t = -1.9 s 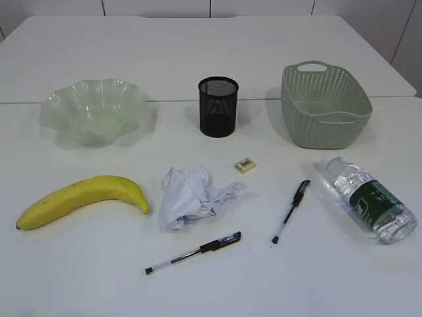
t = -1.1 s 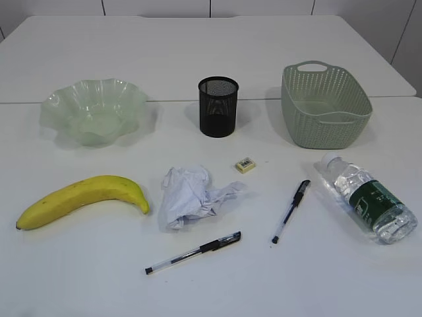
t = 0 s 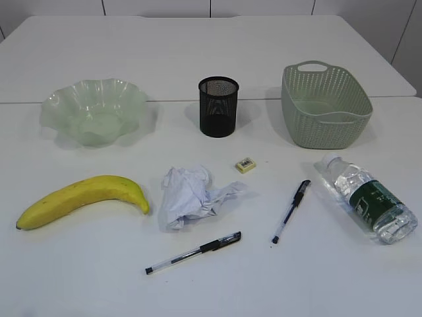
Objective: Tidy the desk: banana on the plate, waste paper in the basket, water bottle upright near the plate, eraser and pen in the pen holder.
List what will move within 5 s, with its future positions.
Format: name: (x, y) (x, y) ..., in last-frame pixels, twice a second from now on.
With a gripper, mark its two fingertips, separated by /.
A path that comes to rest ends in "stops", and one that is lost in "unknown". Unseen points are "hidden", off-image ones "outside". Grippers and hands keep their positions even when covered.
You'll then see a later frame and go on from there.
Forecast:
robot's left gripper: outside outside outside outside outside outside (0, 153)/(30, 167) (29, 157)/(57, 167) (32, 157)/(59, 168) (52, 165)/(74, 177) (69, 185)/(86, 200)

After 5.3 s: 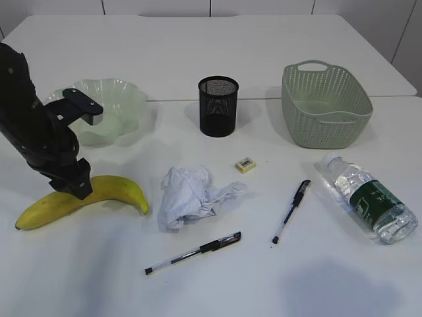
yellow banana: (82, 197) (86, 201) (90, 205) (95, 189) (101, 147) (97, 122) (91, 99) (86, 78) (94, 79) (99, 80) (93, 88)
robot's left gripper: (70, 178)/(86, 193) (73, 192)/(88, 206) (79, 197)/(89, 205) (84, 207)/(94, 213) (87, 156)/(98, 161) (96, 98)/(107, 103) (80, 79)/(93, 83) (71, 82)/(84, 84) (86, 80)/(98, 82) (84, 83)/(96, 85) (80, 92)/(91, 93)

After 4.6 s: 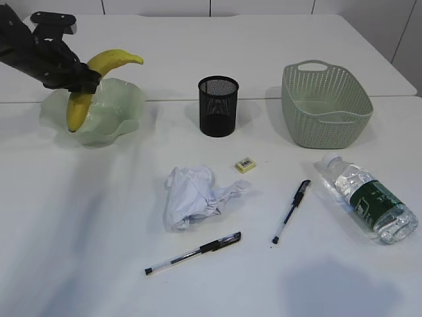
yellow banana: (96, 82) (93, 90) (105, 106) stops
robot's left gripper: (82, 86)/(93, 87) (80, 92)/(92, 94) (78, 93)/(96, 95) (78, 90)/(96, 92) (60, 97)/(79, 101) (28, 126)/(51, 129) (22, 118)/(47, 120) outside/(11, 142) outside outside outside

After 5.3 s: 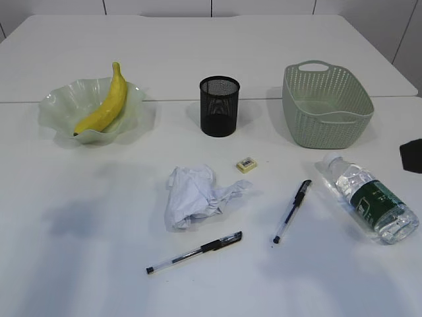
crumpled white paper: (198, 196) (198, 196) (198, 196) (198, 196) (198, 196) (198, 196) (198, 196) (198, 196) (199, 196) (205, 196) (212, 196)
robot's right gripper: (409, 162)/outside (390, 180)/outside (370, 170)/(403, 160) (328, 172)/(355, 163) (267, 168)/(290, 150) (209, 218)/(221, 183) (209, 230)/(212, 191) (196, 227)/(197, 189) (192, 231)/(194, 194) (192, 213)/(193, 203) (192, 204)/(192, 204)

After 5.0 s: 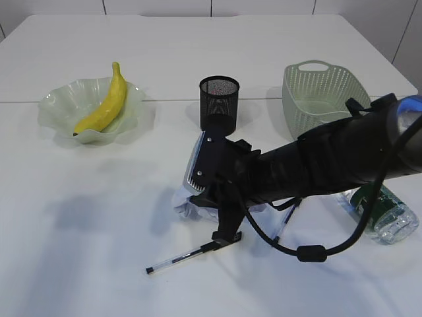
crumpled white paper: (212, 196) (212, 184) (218, 201) (242, 206) (276, 183) (296, 168) (326, 148) (341, 122) (354, 96) (349, 83) (341, 80)
robot's right gripper: (192, 204)/(192, 204) (189, 181)/(189, 181) (190, 205)/(190, 205) (210, 203)/(210, 203) (252, 168)/(252, 168) (270, 155)/(270, 155) (299, 130)/(299, 130) (317, 110)/(317, 110) (330, 69)/(330, 69) (330, 59)/(330, 59) (317, 62)/(317, 62)

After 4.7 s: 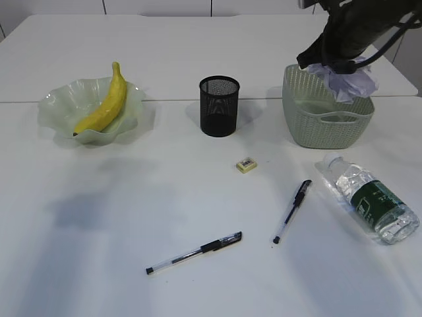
crumpled white paper: (344, 79) (338, 81) (330, 96) (324, 111) stops
robot's left gripper: outside outside outside outside outside outside outside outside/(9, 169) (5, 156)/(25, 158) (13, 137)/(28, 141) (39, 114)/(50, 119)
robot's right gripper: (325, 59)/(325, 59) (313, 65)/(313, 65) (309, 68)/(318, 63) (316, 69)/(332, 61) (313, 70)/(331, 62) (314, 102)/(336, 93) (317, 91)/(340, 82) (333, 125)/(357, 115) (346, 138)/(371, 127) (351, 126)/(377, 115) (351, 126)/(377, 115)

